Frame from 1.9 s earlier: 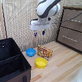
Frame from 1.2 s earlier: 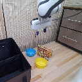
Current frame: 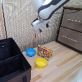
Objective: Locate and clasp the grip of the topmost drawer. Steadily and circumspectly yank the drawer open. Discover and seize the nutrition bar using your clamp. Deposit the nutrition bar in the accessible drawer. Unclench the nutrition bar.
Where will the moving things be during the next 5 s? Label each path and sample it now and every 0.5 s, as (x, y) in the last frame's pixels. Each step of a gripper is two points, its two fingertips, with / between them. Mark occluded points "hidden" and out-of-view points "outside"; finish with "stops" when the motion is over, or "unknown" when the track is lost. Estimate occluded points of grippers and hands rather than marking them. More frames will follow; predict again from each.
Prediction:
gripper: (47, 27)/(41, 31) (49, 25)/(43, 30) (51, 22)/(45, 27) (53, 20)/(48, 26) (55, 22)/(51, 29) (61, 21)/(58, 29) (69, 19)/(66, 26) (76, 17)/(73, 25) (79, 18)/(77, 26) (78, 20)/(77, 25) (77, 21)/(76, 22)

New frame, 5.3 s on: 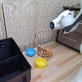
brown fabric drawer with rope handle: (74, 21) (71, 22) (69, 23) stops
gripper: (75, 21)/(75, 22) (69, 23)/(69, 25) (65, 25)/(65, 26) (63, 23)/(63, 29) (58, 20)/(59, 28) (55, 18)/(56, 26) (53, 19)/(52, 27) (51, 22)/(49, 30) (50, 26)/(47, 33) (48, 30)/(44, 36) (46, 35)/(41, 40)

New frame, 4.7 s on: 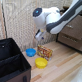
yellow granola bar box: (45, 53) (45, 53) (45, 53) (45, 53) (45, 53) (45, 53) (45, 53) (45, 52) (46, 50) (46, 47) (46, 36)
gripper: (47, 32)/(43, 38) (45, 36)/(41, 41) (44, 38)/(40, 42) (44, 39)/(40, 43) (45, 36)/(40, 40) (47, 42)/(42, 45) (46, 49)/(42, 52) (46, 49)/(43, 52) (45, 50)/(44, 51) (46, 44)/(45, 45) (46, 34)/(45, 35)

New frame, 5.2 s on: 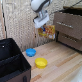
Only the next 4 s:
yellow granola bar box: (47, 32) (48, 21) (54, 12) (59, 6) (63, 0) (70, 0) (73, 0) (73, 2) (73, 7)
gripper: (46, 29)/(45, 30) (47, 19)/(46, 20) (53, 11)/(51, 11) (58, 2)/(56, 3) outside outside outside outside (74, 5)/(72, 6)

